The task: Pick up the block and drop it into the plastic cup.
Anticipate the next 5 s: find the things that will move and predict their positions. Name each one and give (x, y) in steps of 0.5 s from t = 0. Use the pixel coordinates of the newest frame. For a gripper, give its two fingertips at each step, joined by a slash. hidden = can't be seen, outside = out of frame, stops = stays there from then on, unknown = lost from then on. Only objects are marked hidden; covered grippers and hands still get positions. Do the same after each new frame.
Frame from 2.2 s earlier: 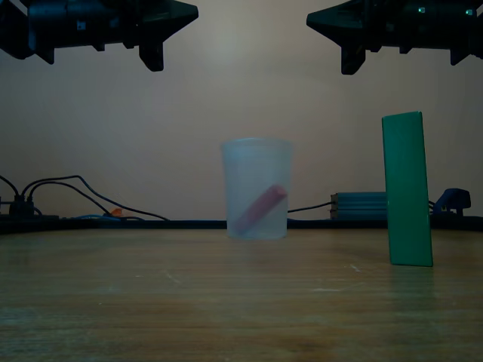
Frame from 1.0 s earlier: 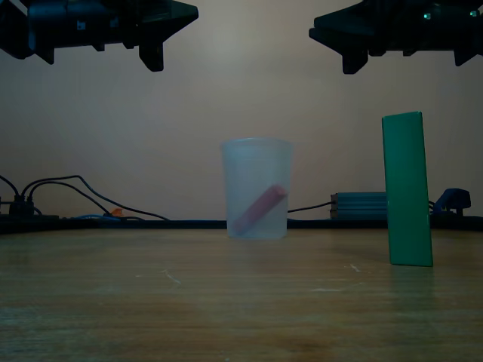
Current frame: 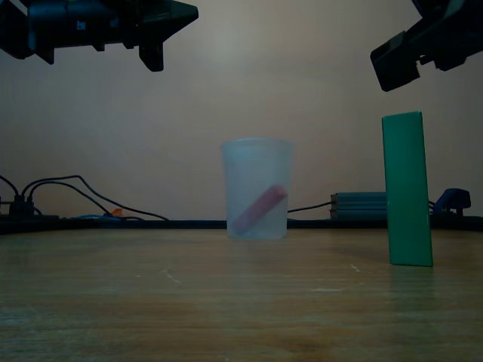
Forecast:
green rectangular block: (407, 189) (407, 189) (407, 189) (407, 189) (407, 189) (407, 189) (407, 189) (407, 189) (407, 189) (404, 189) (399, 169)
right gripper: (445, 21)/(377, 57) (451, 54)/(382, 84) (457, 87)/(387, 112) (463, 121)/(392, 139) (457, 120)/(385, 143) (450, 120)/(378, 146) (458, 136)/(378, 161) (446, 160)/(366, 181) (433, 171)/(357, 192) (421, 170)/(362, 187) (408, 152)/(373, 166)

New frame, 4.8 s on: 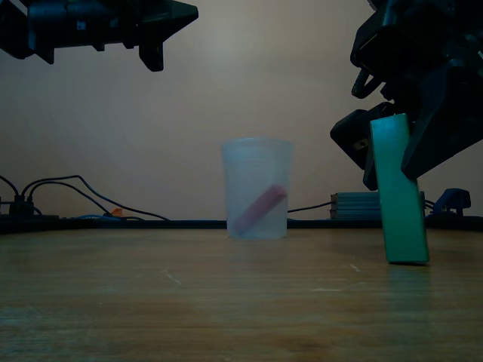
green rectangular block: (399, 189) (399, 138) (384, 102) (347, 95) (316, 100) (294, 105) (272, 111) (256, 112) (257, 187) stops
right gripper: (408, 172)/(371, 185) (407, 121)/(376, 137) (389, 87)/(368, 102) (347, 85)/(339, 92) (313, 90)/(312, 93) (290, 96)/(289, 99) (266, 102)/(267, 105) (251, 100)/(253, 106) (248, 94)/(251, 112) (252, 77)/(254, 92) (310, 39)/(310, 42)

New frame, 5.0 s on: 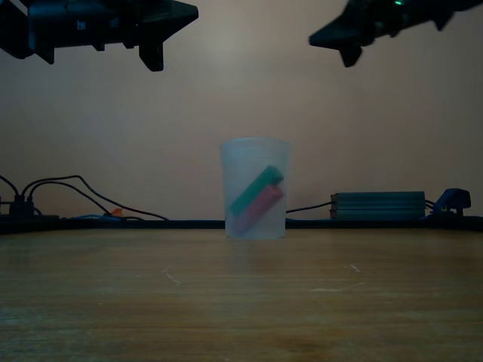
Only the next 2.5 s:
right gripper: (310, 39)/(310, 42) (331, 59)/(331, 62) (343, 70)/(343, 74) stops

